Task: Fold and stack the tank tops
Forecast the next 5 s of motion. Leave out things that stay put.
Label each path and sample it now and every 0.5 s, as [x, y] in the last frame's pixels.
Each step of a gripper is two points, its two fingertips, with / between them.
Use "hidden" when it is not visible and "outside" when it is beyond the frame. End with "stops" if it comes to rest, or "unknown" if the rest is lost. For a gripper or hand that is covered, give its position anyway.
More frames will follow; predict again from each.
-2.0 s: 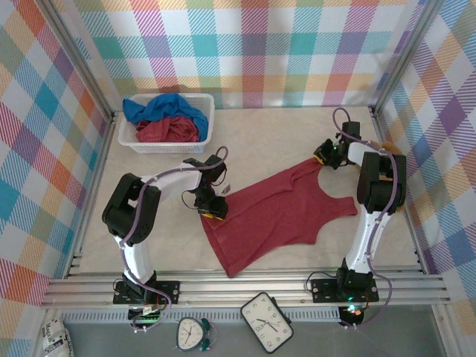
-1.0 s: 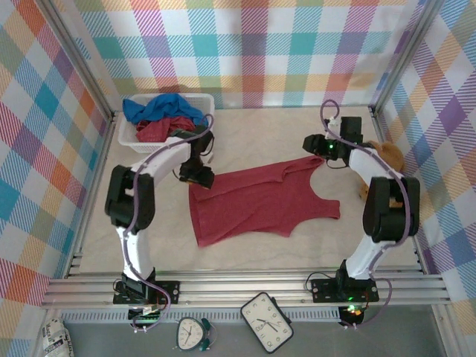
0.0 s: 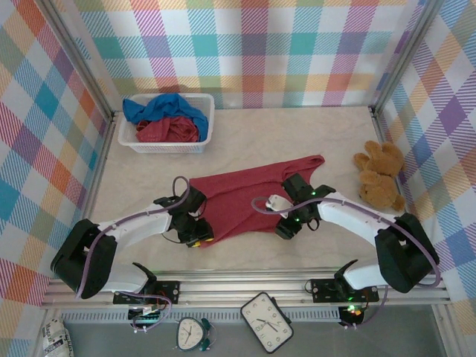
robot's left gripper: [202, 242]/[210, 239] [206, 244]/[206, 244] [201, 242]/[201, 242] [200, 226]/[201, 226] [199, 218]/[199, 218] [192, 214]/[202, 211] [196, 225]/[202, 223] [199, 217]/[199, 217] [191, 212]/[192, 212] [176, 207]/[187, 205] [201, 223]/[207, 222]
robot's right gripper: [280, 232]/[286, 221] [283, 242]/[287, 231] [290, 237]/[290, 236] [288, 222]/[289, 221] [284, 212]/[285, 211] [281, 206]/[283, 205] [281, 207]/[283, 206] [282, 209]/[283, 207] [281, 209]/[284, 206] [287, 204]/[294, 196] [314, 233]/[321, 222]

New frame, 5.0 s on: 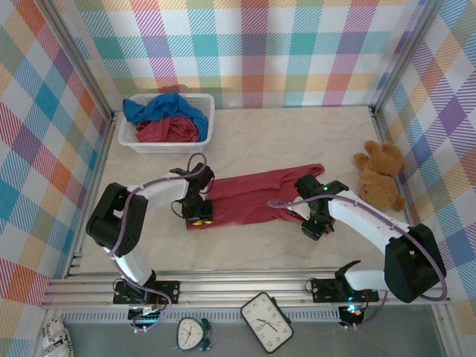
red tank top: [256, 199] [239, 199] [236, 199] [235, 199] [236, 199] [237, 199] [239, 198] [239, 198] [243, 198] [247, 199] [249, 199]
robot's left gripper: [201, 222]/[208, 221] [182, 218]/[189, 217] [178, 217]/[188, 215] [178, 213]/[190, 211] [175, 212]/[187, 210] [174, 213]/[185, 211] [179, 201]/[191, 199] [181, 191]/[193, 190] [178, 207]/[189, 205] [198, 229]/[210, 226] [176, 213]/[190, 209]
robot's right gripper: [313, 233]/[321, 222] [306, 246]/[311, 233] [300, 246]/[301, 237] [300, 228]/[300, 227] [302, 217]/[302, 216] [305, 207]/[306, 207] [310, 199]/[317, 196] [277, 213]/[286, 211] [275, 205]/[284, 203] [287, 187]/[297, 182] [248, 200]/[258, 189]

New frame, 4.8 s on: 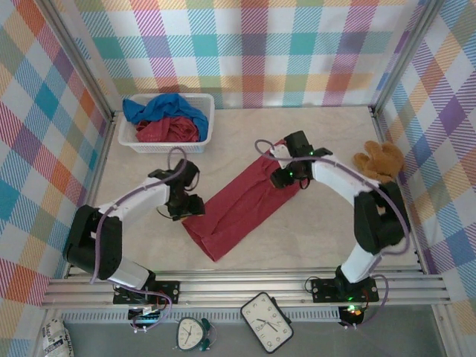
red tank top: [249, 199] [249, 199] [249, 199] [249, 198] [249, 198] [248, 200] [252, 198] [260, 191] [265, 185] [266, 181] [268, 177]
robot's left gripper: [185, 217]/[199, 214] [182, 218]/[195, 215] [182, 226]/[193, 223] [182, 229]/[190, 227] [181, 218]/[192, 216] [182, 221]/[189, 221] [190, 217]/[190, 217] [217, 189]/[217, 189] [233, 174]/[233, 174] [240, 167]/[241, 166] [245, 162]/[248, 162]
robot's right gripper: [275, 181]/[285, 175] [215, 243]/[224, 229] [204, 259]/[212, 244] [207, 253]/[212, 244] [208, 253]/[212, 245] [208, 252]/[211, 246] [213, 252]/[213, 251] [239, 223]/[240, 222] [260, 204]/[261, 203] [270, 195]/[271, 194] [276, 193]/[278, 192]

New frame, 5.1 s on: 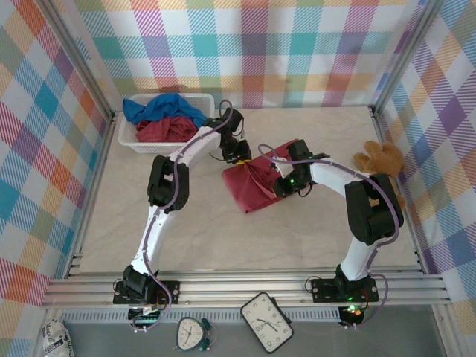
red tank top: [269, 176] [269, 176] [269, 176] [269, 176] [270, 176] [271, 176] [272, 176] [271, 176] [251, 193] [253, 199] [260, 202]
robot's left gripper: [245, 162]/[249, 161] [245, 152]/[255, 149] [228, 171]/[239, 170] [220, 178]/[232, 178] [219, 176]/[230, 176] [227, 179]/[229, 178] [229, 180]/[229, 180] [228, 180]/[228, 180] [211, 183]/[211, 183] [230, 167]/[230, 167] [255, 166]/[255, 166]
robot's right gripper: [276, 192]/[278, 191] [289, 186]/[291, 185] [273, 186]/[283, 181] [277, 186]/[280, 185] [283, 188]/[286, 186] [258, 199]/[267, 189] [245, 221]/[251, 206] [249, 215]/[250, 212] [230, 223]/[231, 222] [234, 211]/[234, 211] [259, 214]/[260, 214]

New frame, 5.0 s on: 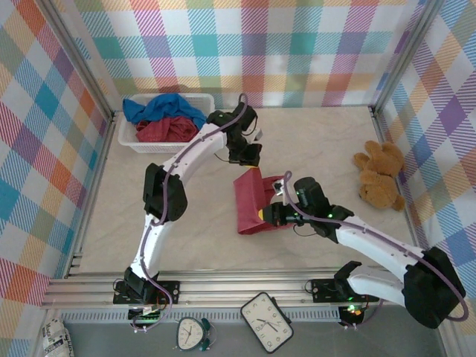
red tank top: [260, 202] [266, 202] [271, 202] [271, 202] [271, 202] [270, 195] [263, 185] [262, 185] [261, 185] [262, 178] [264, 168]
robot's left gripper: [256, 166]/[256, 166] [272, 171]/[273, 171] [280, 165]/[286, 165] [262, 170]/[272, 172] [243, 184]/[253, 187] [237, 193]/[247, 195] [230, 198]/[241, 198] [239, 174]/[251, 175] [243, 177]/[249, 177] [243, 169]/[244, 169] [240, 161]/[248, 161]
robot's right gripper: [260, 214]/[260, 214] [281, 215]/[283, 216] [296, 218]/[300, 219] [298, 212]/[305, 213] [291, 215]/[299, 216] [287, 197]/[294, 197] [279, 176]/[288, 176] [282, 189]/[295, 191] [276, 190]/[285, 191] [283, 182]/[285, 182] [285, 168]/[287, 168]

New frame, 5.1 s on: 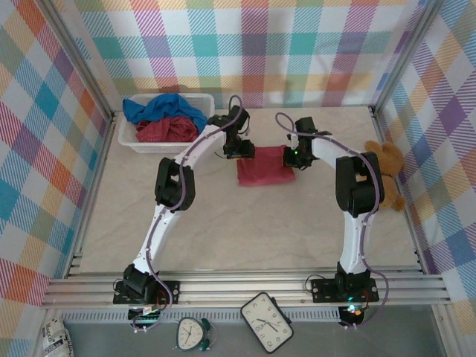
red tank top: [265, 166] [285, 146] [303, 135] [319, 130] stops
robot's left gripper: [239, 157]/[249, 157] [206, 133]/[222, 135] [173, 137]/[192, 137] [150, 127]/[168, 124] [162, 128]/[178, 124] [179, 132]/[192, 128] [189, 130]/[189, 130] [177, 105]/[178, 105] [156, 79]/[156, 79] [156, 110]/[176, 107] [168, 129]/[184, 127]
robot's right gripper: [286, 164]/[288, 164] [304, 142]/[306, 142] [330, 131]/[332, 130] [338, 130]/[349, 129] [311, 121]/[326, 122] [273, 155]/[287, 155] [272, 157]/[285, 157] [271, 159]/[284, 159] [264, 158]/[276, 158] [259, 161]/[272, 159] [260, 164]/[273, 163]

